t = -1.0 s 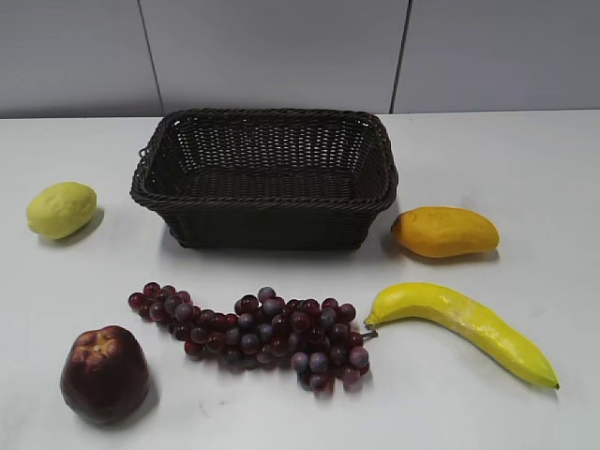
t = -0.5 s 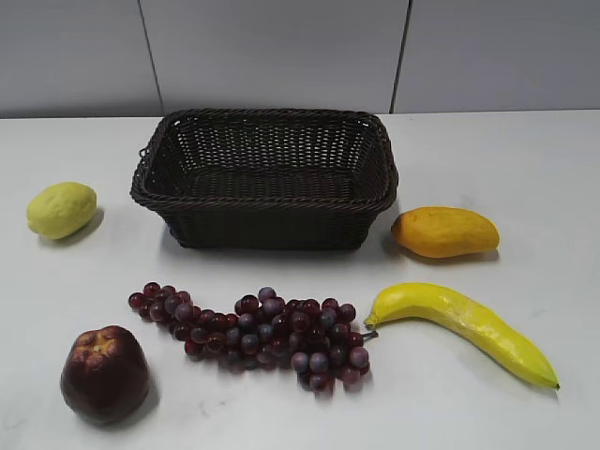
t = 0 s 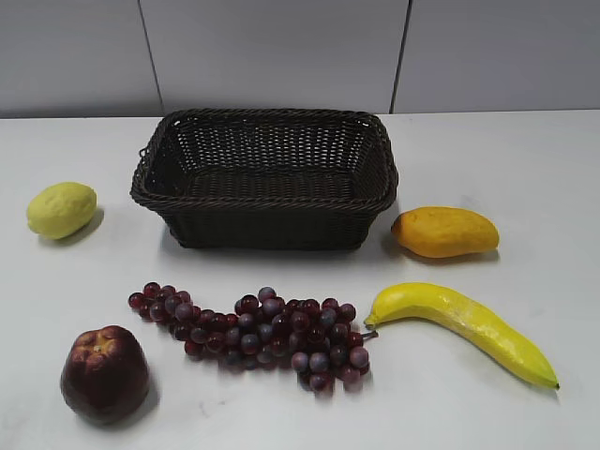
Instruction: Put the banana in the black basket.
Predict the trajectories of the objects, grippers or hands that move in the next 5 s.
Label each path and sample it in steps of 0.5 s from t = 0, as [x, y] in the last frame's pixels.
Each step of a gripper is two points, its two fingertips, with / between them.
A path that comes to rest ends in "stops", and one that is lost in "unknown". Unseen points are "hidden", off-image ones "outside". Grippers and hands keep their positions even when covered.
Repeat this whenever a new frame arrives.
yellow banana: [466, 324] [466, 324] [466, 324] [466, 324] [466, 323] [467, 321] [482, 310] [459, 207] [382, 104] [314, 101] [281, 176]
robot's right gripper: outside outside [539, 246]/[593, 228] [455, 304]/[501, 271] [442, 317]/[481, 286] [437, 316]/[464, 296] [451, 315]/[473, 297] [453, 215]/[479, 199] [360, 84]/[386, 75] [304, 99]/[325, 87] [293, 120]/[324, 93]

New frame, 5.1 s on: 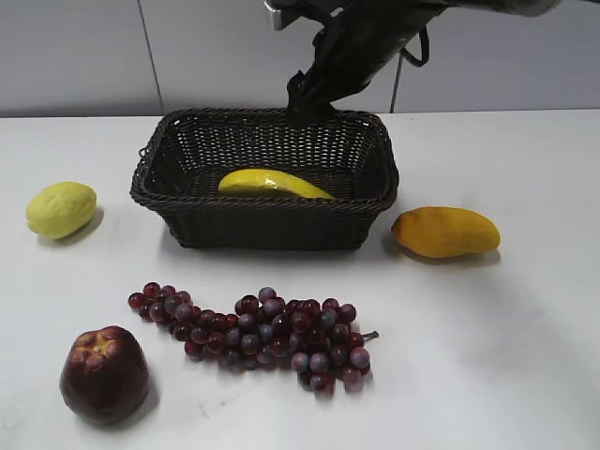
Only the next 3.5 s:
yellow banana: [276, 188] [284, 203] stops
robot's right gripper: [294, 120]/[325, 92] [361, 87]/[403, 59] [411, 64]/[464, 42] [528, 190]/[589, 160] outside outside stops

